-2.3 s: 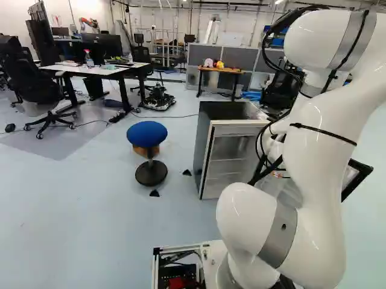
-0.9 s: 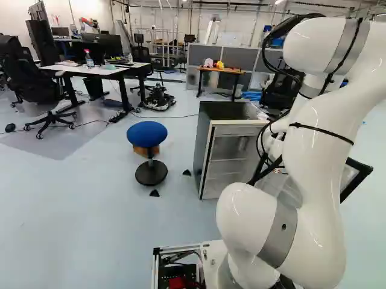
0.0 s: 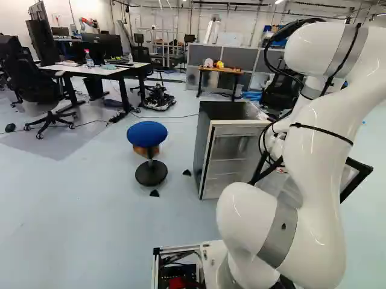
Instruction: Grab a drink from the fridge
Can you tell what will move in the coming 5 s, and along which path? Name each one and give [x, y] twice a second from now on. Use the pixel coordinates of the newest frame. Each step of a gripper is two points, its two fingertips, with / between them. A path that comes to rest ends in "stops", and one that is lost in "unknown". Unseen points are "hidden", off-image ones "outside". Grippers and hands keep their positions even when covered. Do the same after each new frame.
robot's right gripper: [278, 144]/[292, 150] [280, 144]/[294, 150] [281, 144]/[295, 150] [281, 144]/[295, 150] [284, 145]/[292, 149] [284, 144]/[292, 148] [284, 143]/[293, 147] [285, 140]/[294, 144] [284, 140]/[294, 144] [281, 142]/[291, 146] [277, 140]/[287, 143]

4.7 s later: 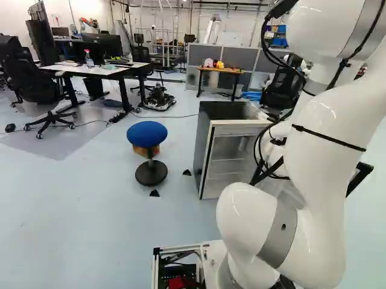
red drink can: hidden hidden hidden hidden hidden [255, 135] [253, 126] [250, 117] [248, 113] hidden hidden
robot's right gripper: [280, 142]/[290, 146] [274, 138]/[284, 141] [268, 136]/[278, 139] [261, 137]/[272, 138] [256, 136]/[267, 137] [253, 133]/[263, 133] [250, 121]/[260, 121] [246, 114]/[256, 113] [243, 109]/[252, 109] [241, 105]/[250, 105] [238, 102]/[246, 102]

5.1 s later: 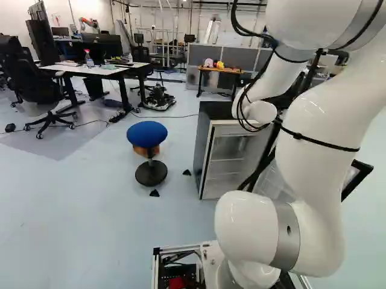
robot's right gripper: [237, 101]/[245, 102] [234, 100]/[242, 101] [232, 101]/[239, 102] [232, 103]/[240, 105] [229, 103]/[243, 105] [227, 104]/[248, 108] [231, 107]/[253, 111] [237, 110]/[260, 115] [243, 114]/[268, 121] [251, 121]/[278, 127] [260, 124]/[288, 132]

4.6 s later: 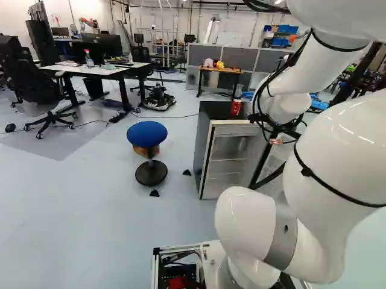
robot's right gripper: [252, 122]/[280, 128] [261, 124]/[290, 132] [271, 122]/[301, 131] [281, 118]/[313, 128] [289, 119]/[321, 129] [297, 121]/[329, 131] [302, 124]/[335, 135] [308, 128]/[341, 140] [313, 129]/[346, 141] stops

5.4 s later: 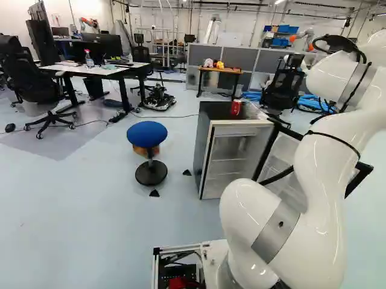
black mini fridge door: [304, 178] [304, 178] [304, 178] [304, 178] [304, 178] [302, 180] [298, 182] [291, 184] [284, 185] [276, 186] [267, 186]
robot's right gripper: [313, 132]/[342, 144] [310, 138]/[338, 149] [308, 141]/[336, 153] [308, 143]/[336, 155] [309, 145]/[338, 158] [311, 148]/[341, 161] [311, 150]/[342, 165] [308, 153]/[340, 168] [303, 155]/[335, 171] [296, 157]/[328, 173] [288, 158]/[319, 174]

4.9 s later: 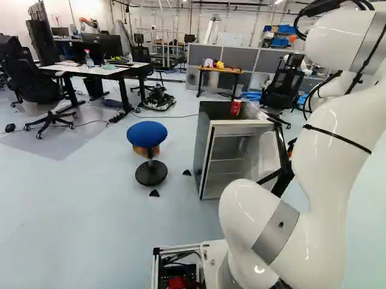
black mini fridge door: [269, 187] [260, 186] [252, 184] [247, 180] [243, 176] [240, 172] [238, 168] [238, 164] stops
robot's right gripper: [290, 158]/[321, 173] [280, 158]/[312, 174] [271, 159]/[302, 173] [263, 156]/[292, 168] [255, 151]/[283, 161] [246, 146]/[273, 154] [237, 140]/[262, 146] [228, 135]/[252, 139] [224, 134]/[248, 137] stops

